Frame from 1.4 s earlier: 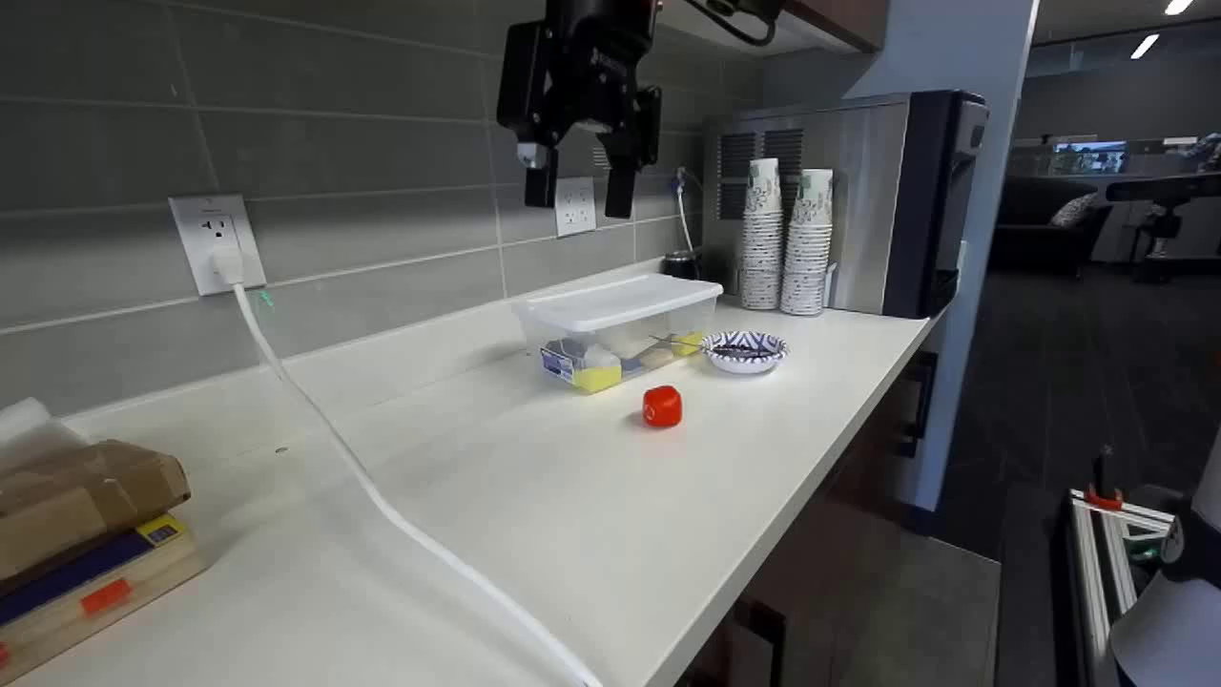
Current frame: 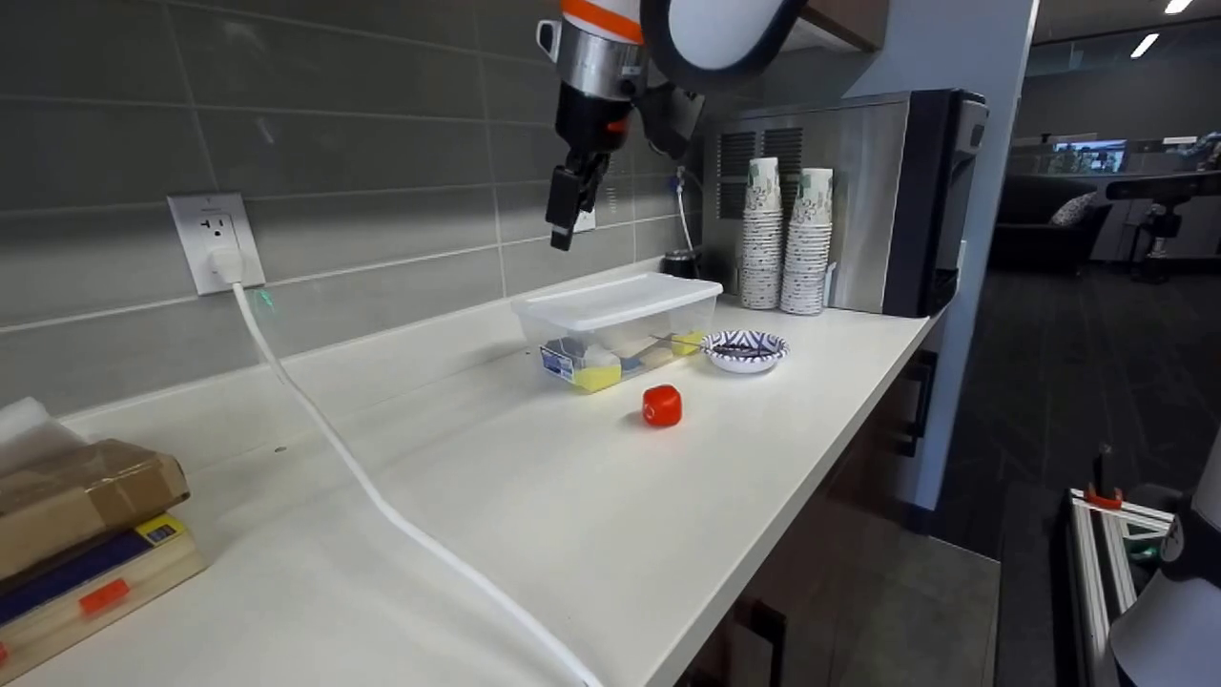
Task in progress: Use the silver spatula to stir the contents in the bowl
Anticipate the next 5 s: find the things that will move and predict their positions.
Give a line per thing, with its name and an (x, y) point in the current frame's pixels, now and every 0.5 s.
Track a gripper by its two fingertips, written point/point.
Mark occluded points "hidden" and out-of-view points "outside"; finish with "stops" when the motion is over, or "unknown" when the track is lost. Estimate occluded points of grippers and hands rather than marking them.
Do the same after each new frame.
gripper: (582, 211)/(561, 246) (634, 170)/(626, 214) (695, 171)/(695, 220) (734, 232)/(733, 284) (733, 275)/(729, 328) (709, 296)/(699, 349) (681, 311)/(667, 361) (667, 316)/(652, 364) (667, 320)/(654, 361) (663, 330)/(659, 343) (659, 332)/(658, 334)

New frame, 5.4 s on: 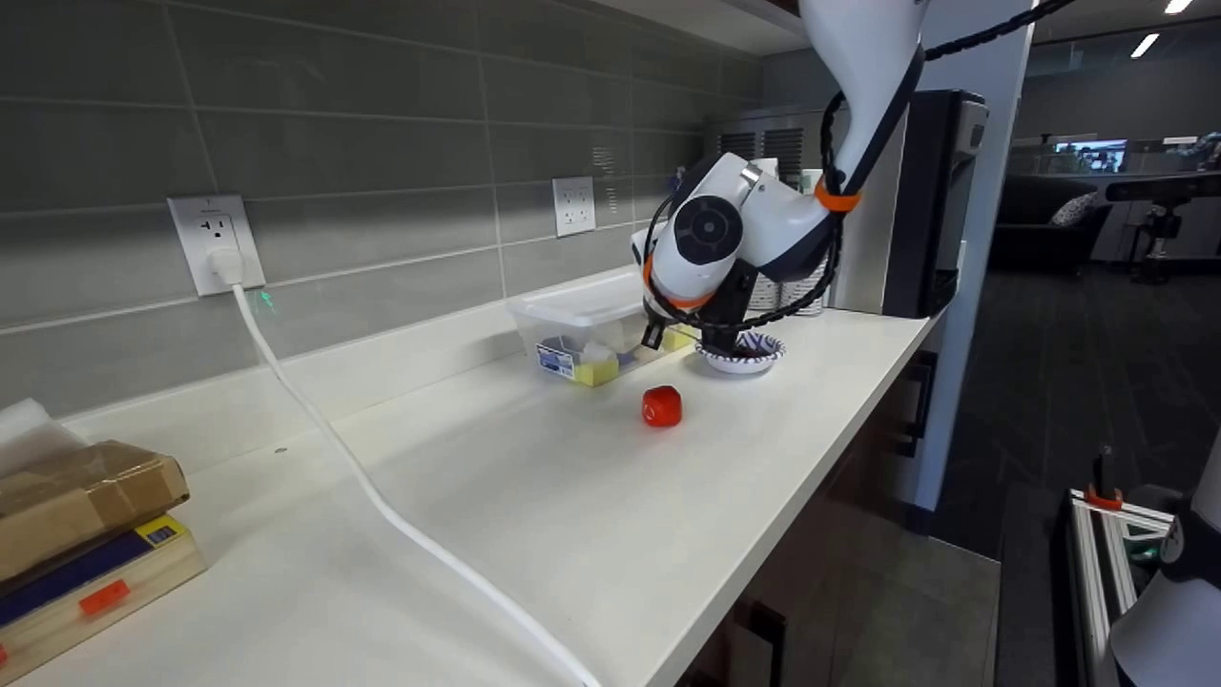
silver spatula: (710, 340) (715, 322) (721, 305) (721, 299) (716, 307) (707, 313) (700, 315) (695, 322) (704, 317) (717, 315) (716, 318)
gripper: (652, 324)/(652, 326) (644, 301)/(643, 303) (658, 268)/(657, 270) (669, 263)/(668, 265) (666, 265)/(664, 267) (660, 268)/(659, 269) (657, 269)/(655, 270) (657, 281)/(656, 282) (667, 271)/(666, 272) (682, 269)/(680, 270) (682, 278)/(681, 280)

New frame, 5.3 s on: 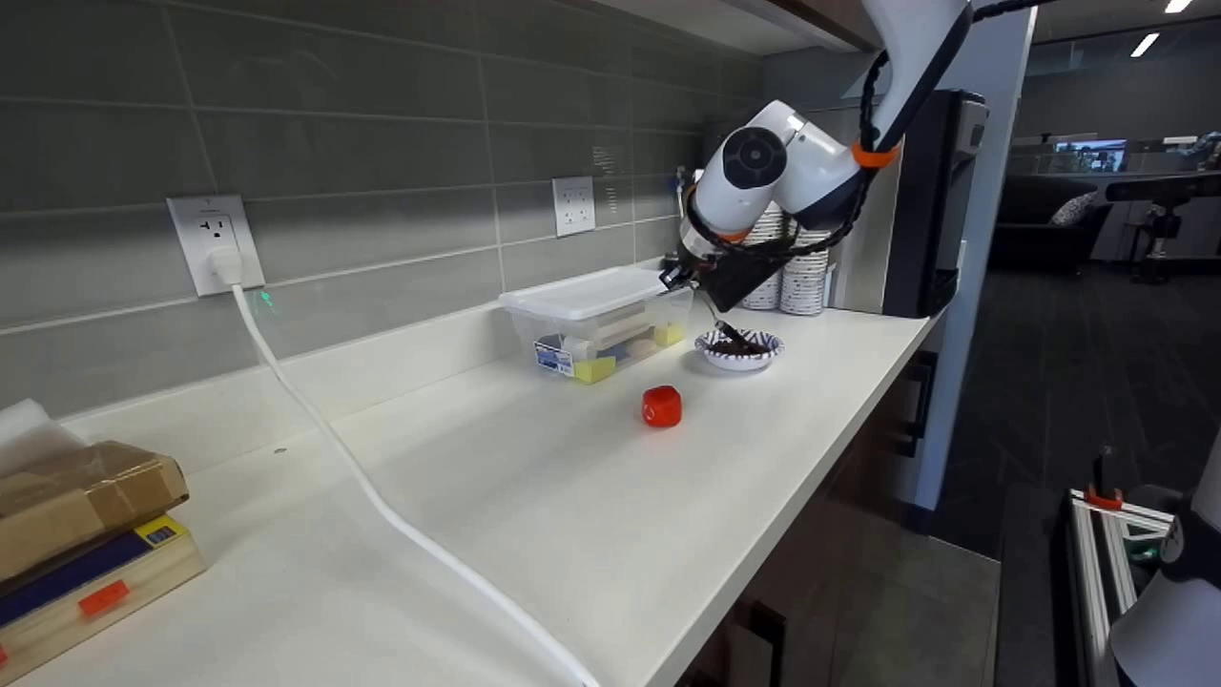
silver spatula: (715, 321) (701, 321) (693, 318) (687, 315) (680, 312) (693, 310) (709, 309) (710, 311) (706, 313) (690, 313) (679, 317)
gripper: (680, 281)/(679, 282) (668, 280)/(666, 281) (653, 275)/(651, 276) (639, 263)/(638, 264) (644, 253)/(642, 254) (655, 249)/(653, 250) (671, 249)/(669, 250) (673, 251)/(671, 252) (673, 258)/(671, 259) (654, 260)/(652, 261) (645, 262)/(643, 263)

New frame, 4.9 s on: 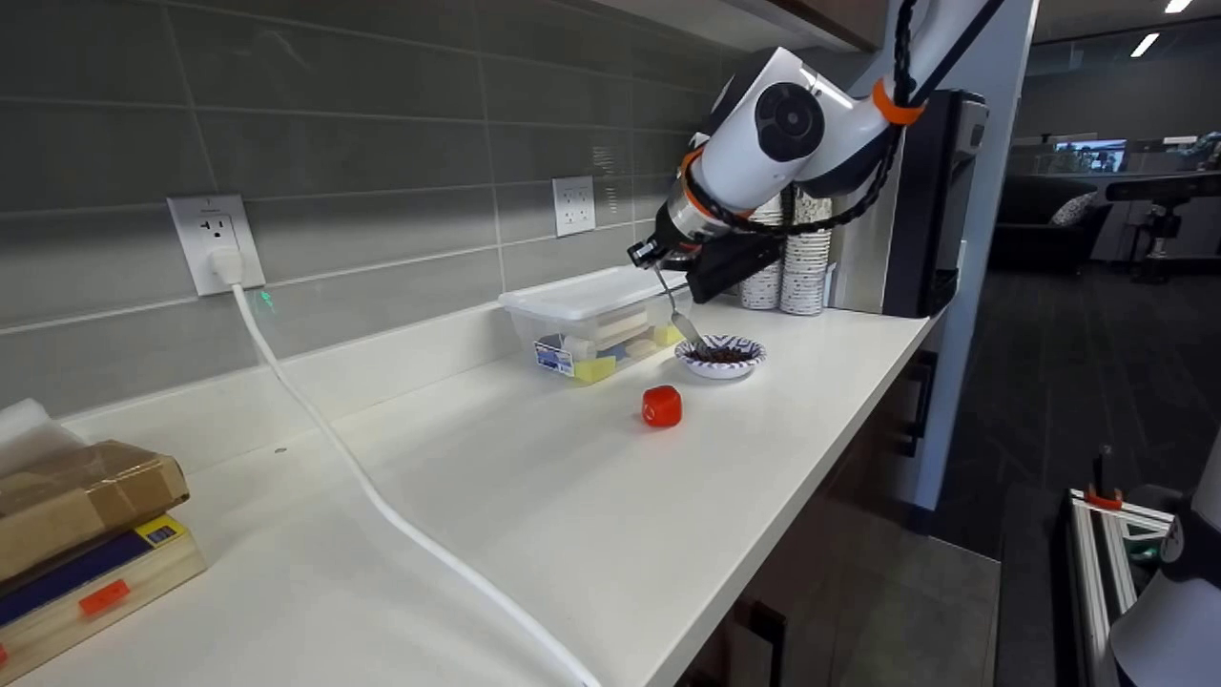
silver spatula: (679, 317) (681, 319) (683, 318) (689, 317) (700, 319) (711, 320) (700, 323) (684, 324) stops
blue and white patterned bowl: (719, 357) (719, 357) (723, 355) (726, 353) (728, 353) (730, 353) (718, 355) (700, 357) (690, 357) (685, 357) (697, 358)
gripper: (644, 262)/(643, 263) (649, 265)/(648, 266) (650, 269)/(649, 270) (658, 263)/(656, 263) (676, 261)/(674, 262) (678, 271)/(676, 272) (666, 275)/(664, 276) (652, 275)/(650, 276) (641, 268)/(639, 269) (643, 259)/(641, 260) (652, 258)/(650, 259)

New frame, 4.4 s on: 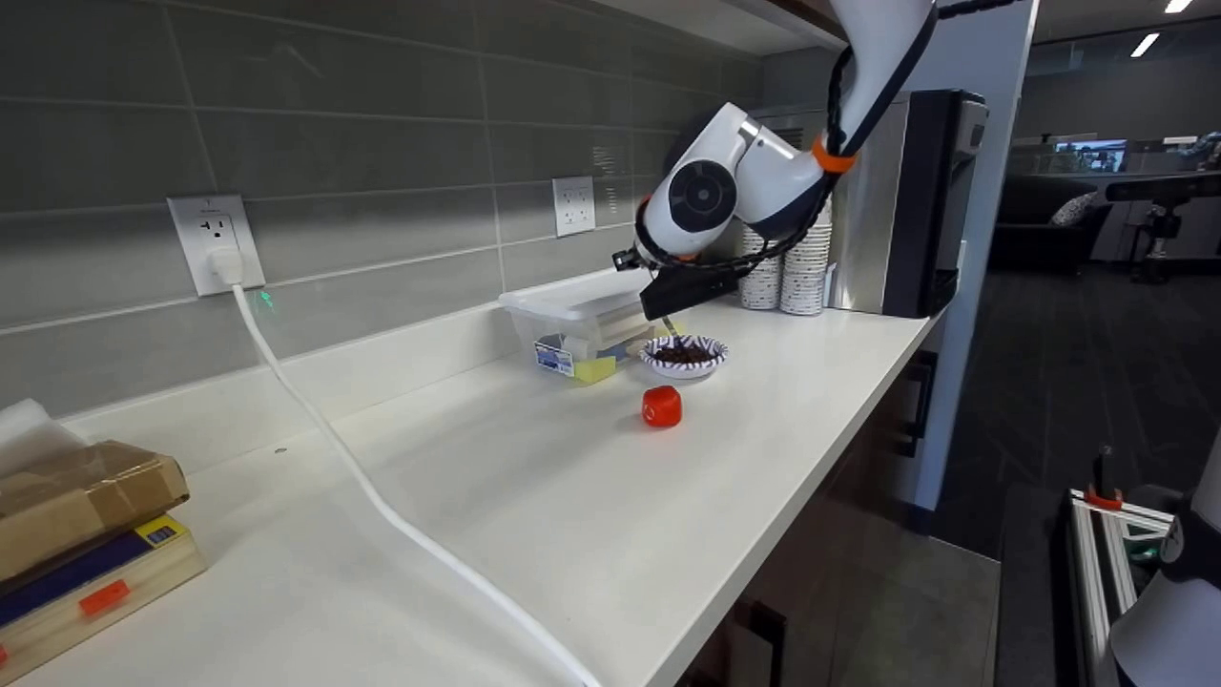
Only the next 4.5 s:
silver spatula: (668, 319) (676, 320) (684, 322) (696, 330) (701, 337) (703, 344) (706, 350) stops
blue and white patterned bowl: (683, 357) (695, 358) (706, 359) (725, 360) (732, 361) stops
gripper: (642, 261)/(640, 261) (651, 258)/(649, 258) (657, 268)/(656, 268) (663, 283)/(661, 284) (670, 289)/(666, 292) (683, 301)/(656, 322) (687, 297)/(648, 327) (686, 294)/(646, 324) (683, 286)/(643, 317) (686, 276)/(645, 307)

